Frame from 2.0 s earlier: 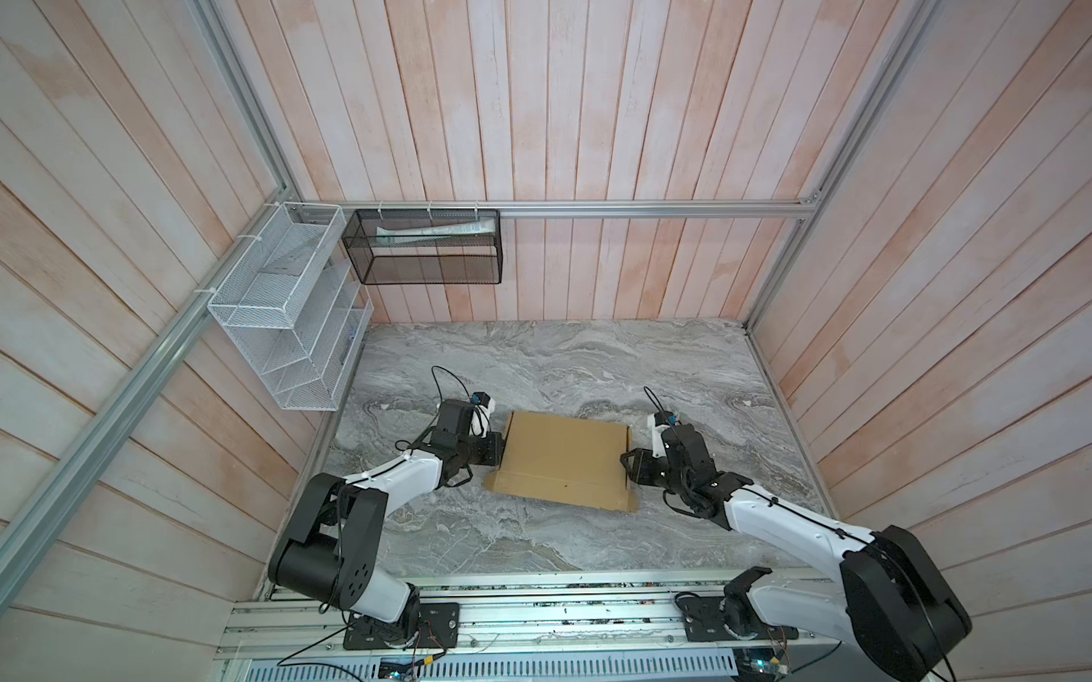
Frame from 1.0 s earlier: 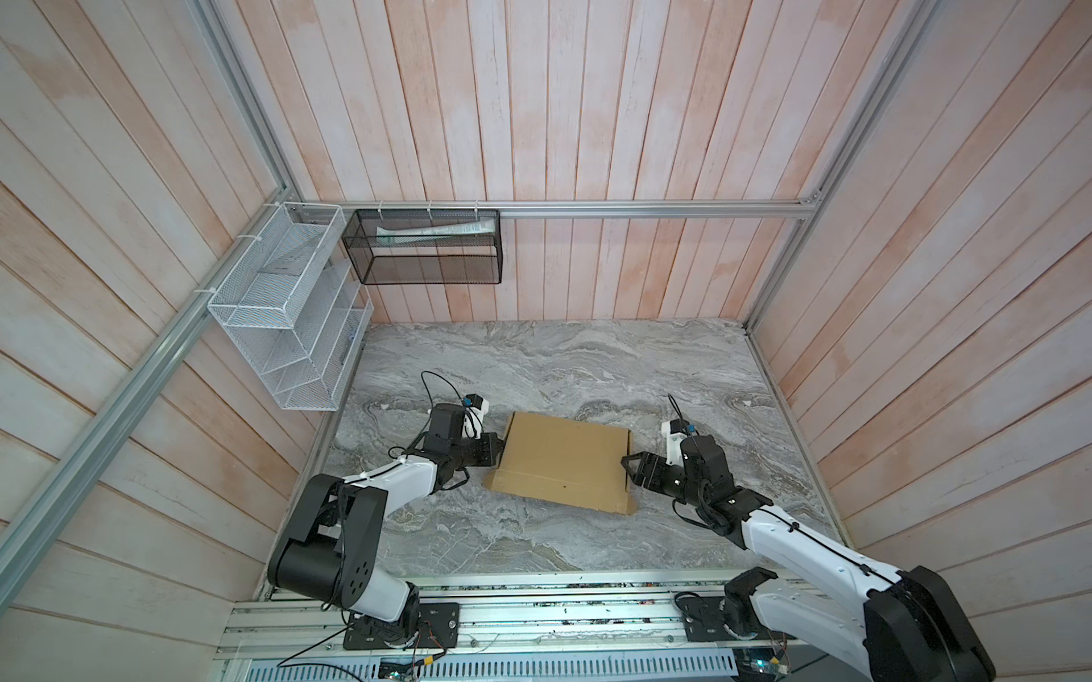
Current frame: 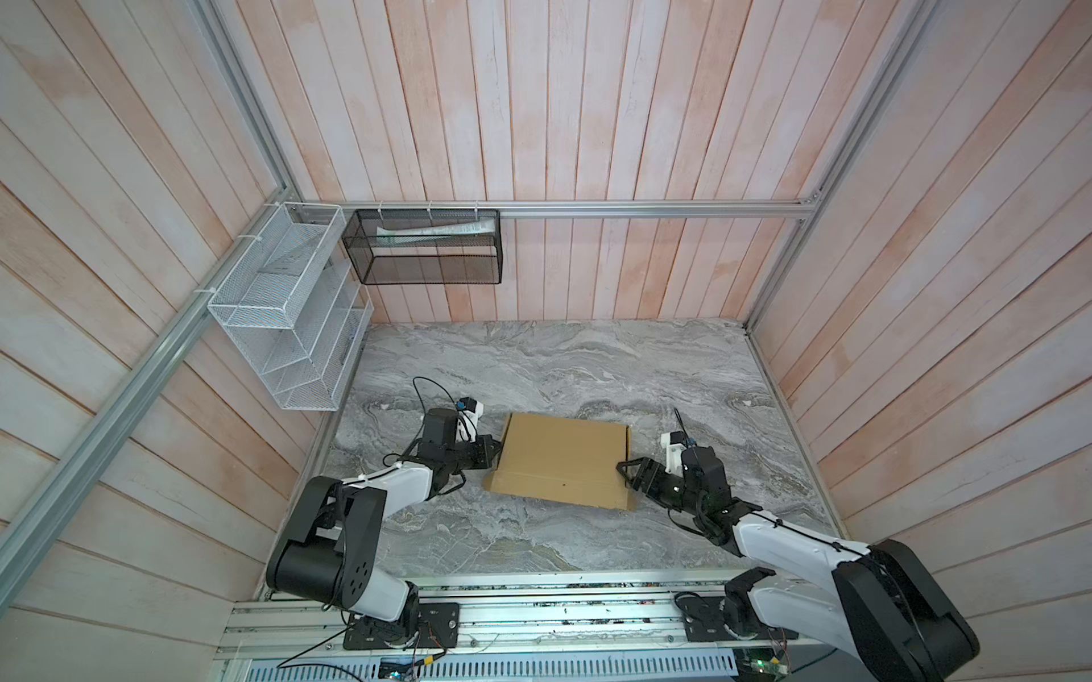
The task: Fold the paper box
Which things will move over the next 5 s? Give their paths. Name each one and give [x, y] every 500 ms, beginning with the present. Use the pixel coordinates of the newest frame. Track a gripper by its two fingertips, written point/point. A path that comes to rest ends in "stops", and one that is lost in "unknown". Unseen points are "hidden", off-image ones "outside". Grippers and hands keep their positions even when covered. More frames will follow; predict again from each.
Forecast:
robot's left gripper: [500, 446]/[500, 446] [500, 446]/[501, 446] [499, 446]/[500, 446] [500, 446]/[500, 446] [499, 446]/[500, 446] [500, 443]/[501, 443] [501, 440]/[502, 440] [502, 438]/[502, 438] [503, 437]/[504, 437] [503, 435]/[504, 435] [486, 423]/[499, 422]
robot's right gripper: [619, 465]/[636, 478] [612, 464]/[626, 477] [612, 465]/[626, 479] [610, 467]/[625, 482] [605, 465]/[619, 479] [605, 459]/[616, 469] [600, 455]/[609, 463] [595, 452]/[604, 460] stops

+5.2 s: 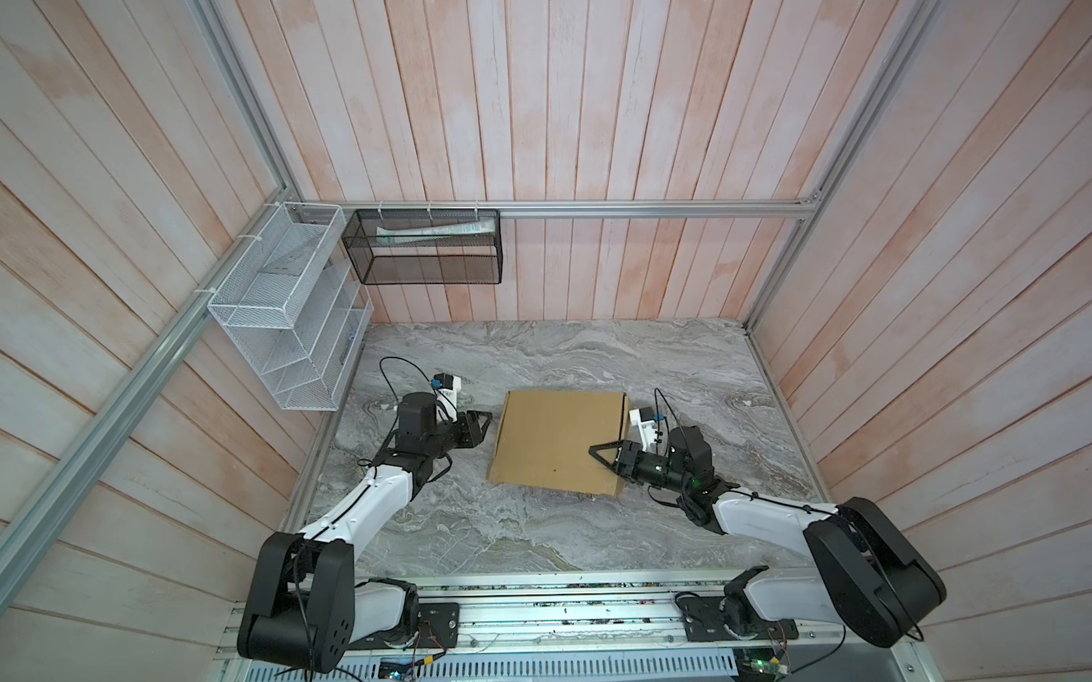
brown cardboard box: [558, 442] [561, 430] [565, 418] [567, 409] [568, 405] [568, 402] [568, 401] [568, 399] stops
robot's left gripper: [475, 417]/[491, 416] [457, 410]/[477, 407] [467, 410]/[486, 407] [482, 407]/[504, 406] [497, 404]/[512, 405] [510, 406]/[521, 408] [519, 404]/[528, 405] [521, 397]/[527, 400] [521, 395]/[526, 398] stops
robot's right gripper: [591, 449]/[598, 455] [600, 442]/[606, 447] [604, 424]/[609, 428] [607, 414]/[610, 417] [610, 410]/[612, 412] [607, 410]/[607, 413] [609, 409]/[609, 411] [610, 404]/[609, 405] [611, 401]/[609, 401] stops

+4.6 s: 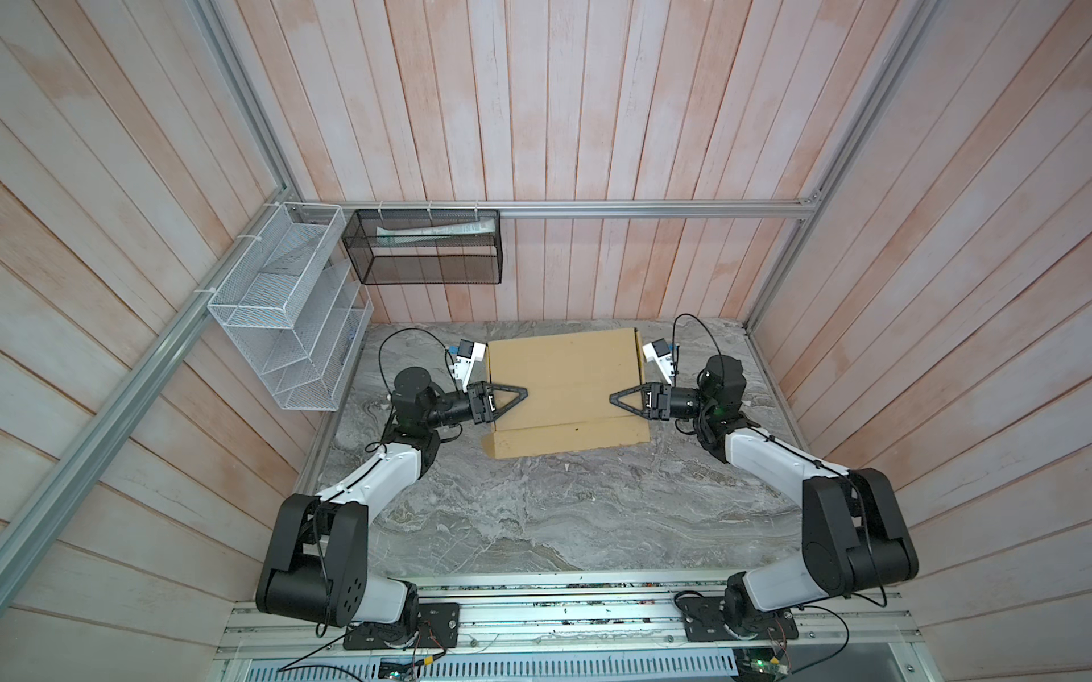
brown cardboard box: [567, 394] [564, 391] [562, 390] [559, 388] [545, 383] [531, 377] [521, 377] [521, 393] [522, 409] [520, 421] [519, 429]
robot's left gripper: [522, 391]/[527, 394] [522, 387]/[526, 388] [523, 386]/[526, 386] [522, 383]/[525, 384] [505, 377]/[506, 374] [489, 378]/[490, 366] [484, 392]/[485, 376] [482, 412]/[483, 393] [483, 428]/[484, 408] [475, 432]/[477, 412] [470, 430]/[475, 409]
robot's right gripper: [610, 398]/[608, 398] [607, 395]/[605, 395] [606, 395]/[604, 394] [605, 390]/[604, 390] [623, 388]/[627, 387] [636, 403]/[657, 390] [610, 427]/[632, 405] [606, 435]/[627, 410] [596, 452]/[615, 422] stops

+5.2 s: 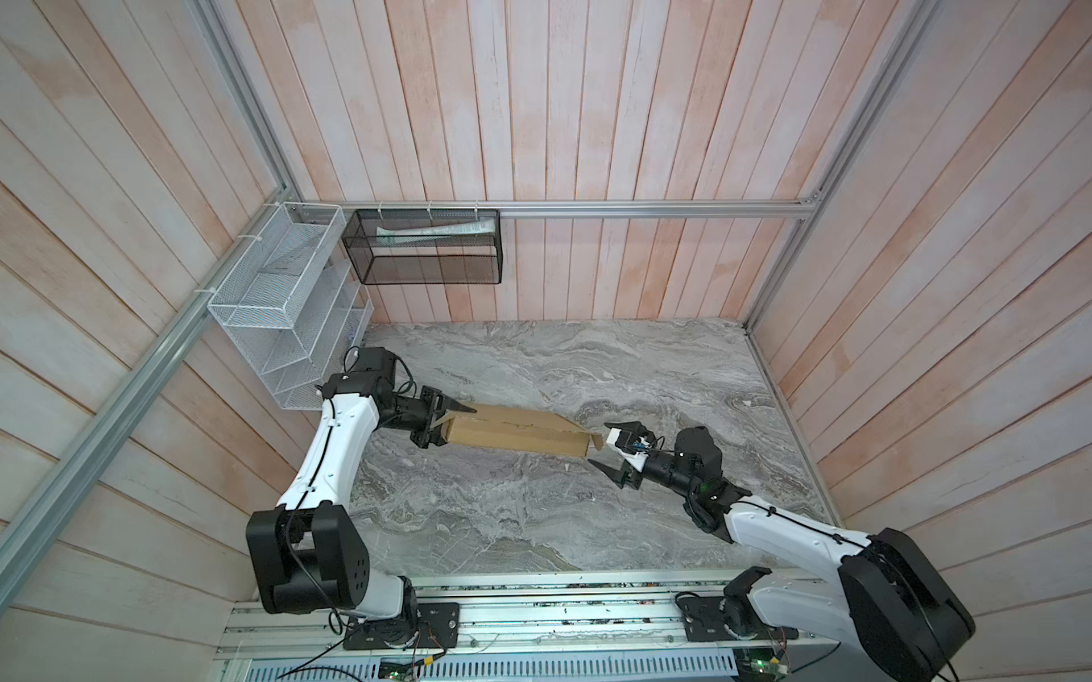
robot's right gripper: [590, 460]/[605, 426] [571, 464]/[583, 430] [563, 462]/[574, 429] [557, 464]/[568, 430] [553, 464]/[563, 431] [551, 463]/[561, 432] stops

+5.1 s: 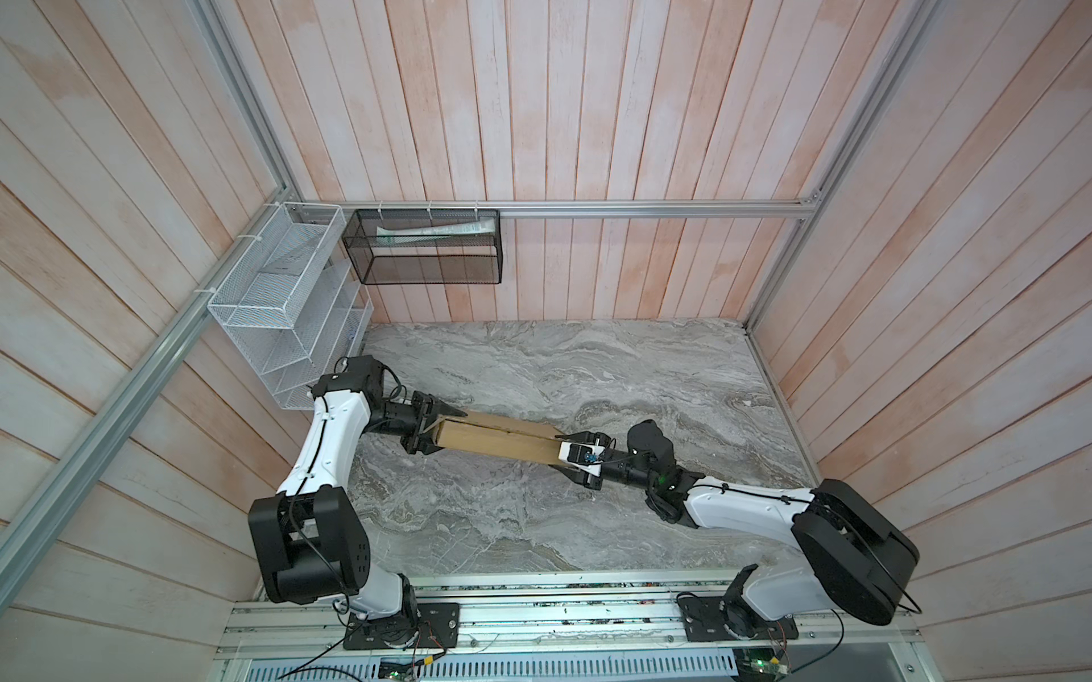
robot's left gripper: [459, 441]/[466, 416] [457, 439]/[464, 414] [455, 434]/[463, 410] [453, 429]/[462, 405] [449, 421]/[457, 396] [441, 405]/[449, 382] [437, 390]/[445, 370] [435, 377]/[447, 363] [437, 361]/[451, 356] [440, 386]/[456, 384] [449, 392]/[468, 394]
robot's right gripper: [550, 463]/[556, 438] [551, 463]/[557, 439] [554, 463]/[559, 440] [559, 463]/[564, 441] [566, 468]/[572, 445] [571, 475]/[577, 453] [572, 475]/[578, 453] [571, 473]/[577, 452] [568, 470]/[574, 449] [567, 464]/[572, 444] [569, 460]/[573, 440]

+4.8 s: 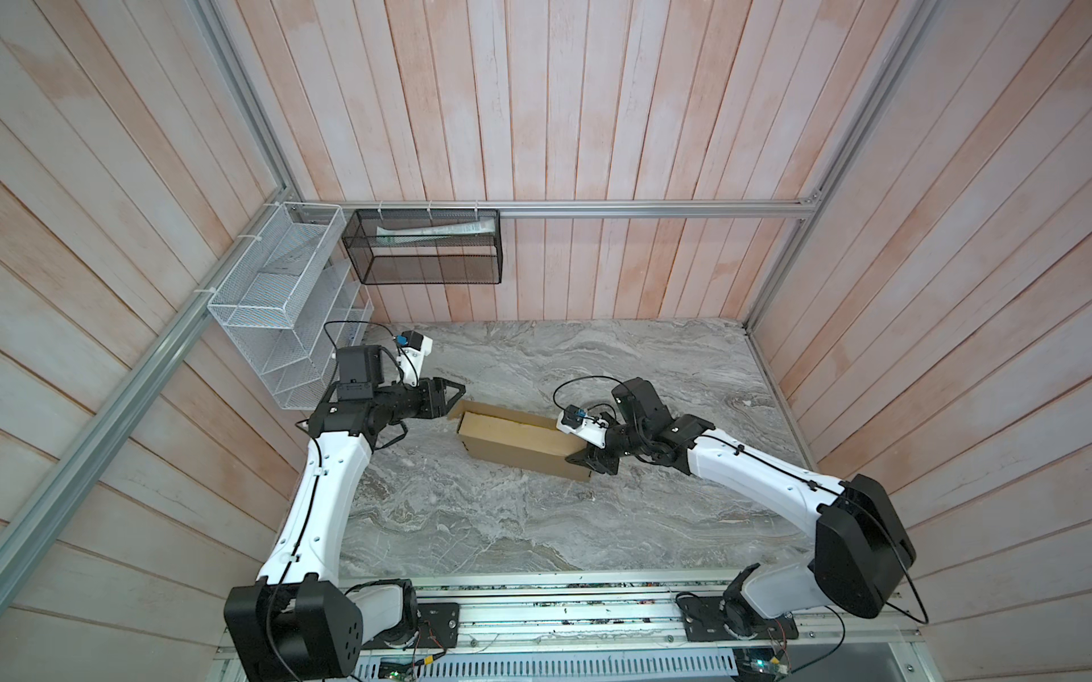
robot's left gripper: [447, 390]/[464, 390] [446, 399]/[465, 400] [454, 415]/[467, 415] [462, 419]/[469, 419] [461, 418]/[463, 418] stops

